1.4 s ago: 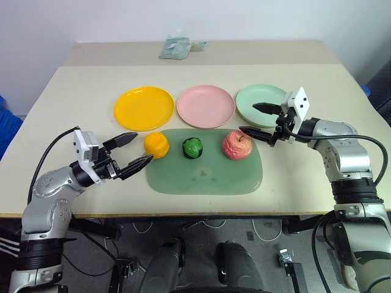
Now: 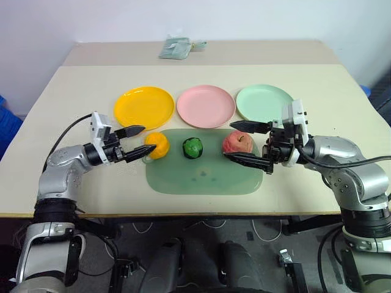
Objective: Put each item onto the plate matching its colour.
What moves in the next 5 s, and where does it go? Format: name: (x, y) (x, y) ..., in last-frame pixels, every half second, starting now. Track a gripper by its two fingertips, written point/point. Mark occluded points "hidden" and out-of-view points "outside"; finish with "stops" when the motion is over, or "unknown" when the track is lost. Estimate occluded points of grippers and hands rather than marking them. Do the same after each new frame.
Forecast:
yellow bell pepper: (156, 145) (148, 132) (138, 115) (128, 98) (133, 106) (130, 107) stops
round green vegetable: (192, 148) (192, 148) (192, 148) (192, 148) (192, 148) (192, 148) (191, 148) (188, 140) (244, 102) (256, 102) (254, 106)
pinkish red apple: (236, 145) (236, 145) (236, 145) (236, 145) (236, 145) (236, 145) (236, 145) (236, 145) (236, 145) (236, 145) (231, 138)
left gripper: (145, 128)/(156, 146) (141, 119)/(154, 131) (132, 106)/(148, 113) (122, 93)/(141, 94) (126, 111)/(144, 121) (137, 136)/(148, 157) (136, 138)/(149, 160) (137, 135)/(149, 158) (138, 130)/(151, 150) (141, 137)/(152, 158) (141, 144)/(150, 167)
right gripper: (230, 125)/(223, 154) (226, 116)/(215, 141) (221, 105)/(206, 127) (216, 95)/(197, 113) (205, 110)/(190, 131) (191, 128)/(181, 153) (190, 136)/(181, 158) (189, 131)/(180, 149) (246, 93)/(236, 104) (249, 69)/(233, 78) (225, 88)/(211, 104)

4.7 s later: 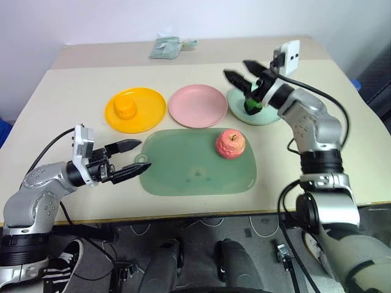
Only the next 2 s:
pinkish red apple: (236, 145) (225, 131) (210, 114) (189, 107) (187, 97)
left gripper: (142, 142)/(152, 164) (140, 142)/(150, 164) (136, 136)/(148, 156) (133, 139)/(150, 157) (135, 139)/(150, 161)
right gripper: (243, 61)/(224, 71) (222, 91)/(208, 108) (214, 100)/(200, 117) (204, 90)/(187, 106) (225, 125)/(221, 151)

